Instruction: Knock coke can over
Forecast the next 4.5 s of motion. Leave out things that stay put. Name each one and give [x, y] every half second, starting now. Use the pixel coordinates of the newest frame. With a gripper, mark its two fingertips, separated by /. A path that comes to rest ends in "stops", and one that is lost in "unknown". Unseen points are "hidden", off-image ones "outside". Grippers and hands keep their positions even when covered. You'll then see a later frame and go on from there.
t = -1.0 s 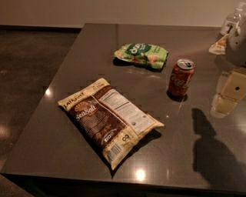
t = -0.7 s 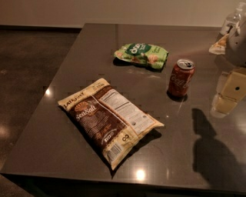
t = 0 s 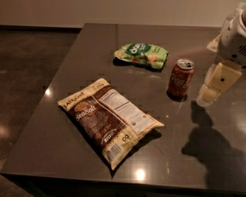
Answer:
red Coca-Cola can: [181, 78] [181, 78] [181, 78] [181, 78] [180, 79] [180, 79] [181, 76] [181, 76] [178, 81] [172, 85]
robot gripper: [202, 104]/[208, 47] [185, 93]/[203, 47] [178, 90]/[198, 48] [173, 87]/[192, 53] [174, 83]/[185, 63] [174, 79]/[181, 68] [174, 77]/[181, 66] [173, 77]/[179, 66] [169, 82]/[175, 69] [163, 88]/[169, 74]

